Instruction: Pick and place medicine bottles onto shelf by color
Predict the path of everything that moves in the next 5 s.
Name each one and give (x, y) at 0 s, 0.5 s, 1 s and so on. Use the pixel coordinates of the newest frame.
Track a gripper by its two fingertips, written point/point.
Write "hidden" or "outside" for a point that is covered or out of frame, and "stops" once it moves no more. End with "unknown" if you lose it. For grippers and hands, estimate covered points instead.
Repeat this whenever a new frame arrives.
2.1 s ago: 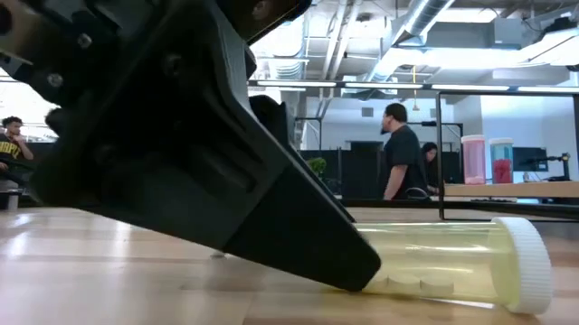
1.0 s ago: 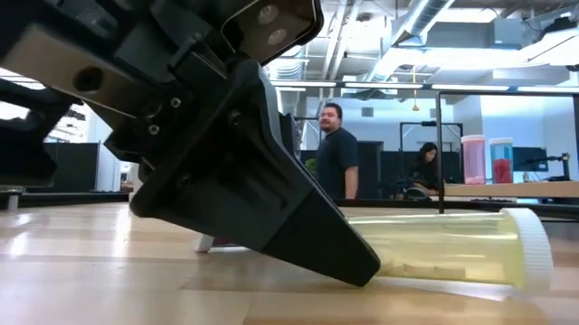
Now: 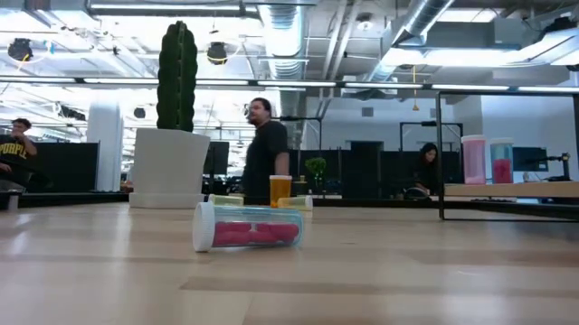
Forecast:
yellow medicine bottle: hidden hidden hidden hidden hidden (442, 1) (491, 2) hidden hidden hidden hidden

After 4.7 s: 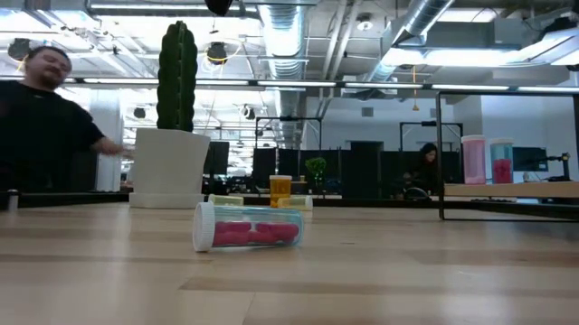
robot's left gripper: outside outside outside outside outside (310, 0)/outside (310, 0)/outside outside (256, 60)/(278, 14) (229, 185)/(251, 169) (215, 216)/(234, 212)
robot's right gripper: outside outside outside outside outside outside outside outside (545, 37)/(499, 66) (506, 42)/(465, 63) (514, 26)/(469, 51)

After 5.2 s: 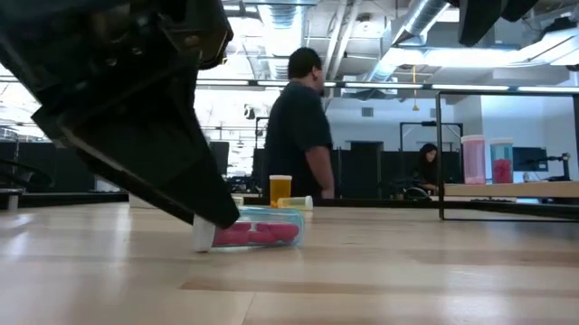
blue bottle with pink pills: (248, 227) (234, 213) (220, 200) (152, 177) (149, 165) (328, 1) hidden hidden hidden hidden hidden
robot's left gripper: (212, 228)/(230, 227) (218, 245)/(234, 257) (225, 245)/(232, 248) (138, 200)/(141, 174) (114, 179)/(116, 155) outside outside outside outside outside outside
robot's right gripper: (516, 19)/(470, 46) (501, 19)/(460, 44) (512, 25)/(470, 47) (499, 34)/(462, 55) (473, 27)/(435, 46) outside outside outside outside outside outside

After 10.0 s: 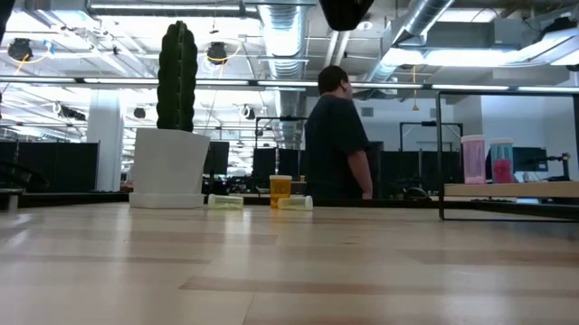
robot's left gripper: outside outside outside outside outside outside outside outside outside outside (256, 81)/(272, 25)
robot's right gripper: outside outside outside outside outside outside outside outside outside outside outside/(517, 64)

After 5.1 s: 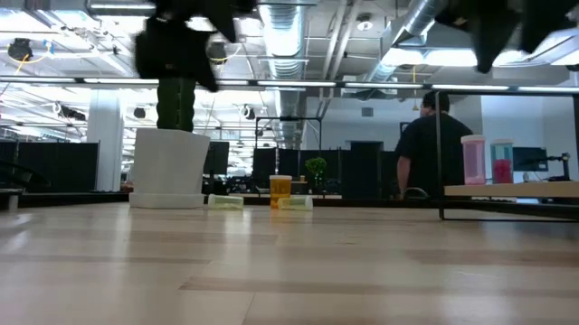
robot's left gripper: (221, 89)/(237, 44) (112, 95)/(114, 63) (114, 91)/(123, 61) (158, 88)/(178, 66) (140, 85)/(151, 65) (135, 87)/(145, 70) (140, 87)/(148, 71) (148, 90)/(157, 75) (158, 94)/(165, 82) (163, 86)/(166, 74) (168, 90)/(169, 80)
robot's right gripper: (542, 49)/(491, 71) (397, 69)/(382, 81) (314, 132)/(310, 128) (299, 174)/(305, 175) (290, 188)/(298, 186) (294, 192)/(302, 190) (304, 197)/(308, 193) (306, 197)/(305, 193) (306, 197)/(304, 192) (307, 197)/(304, 193) (317, 213)/(315, 208)

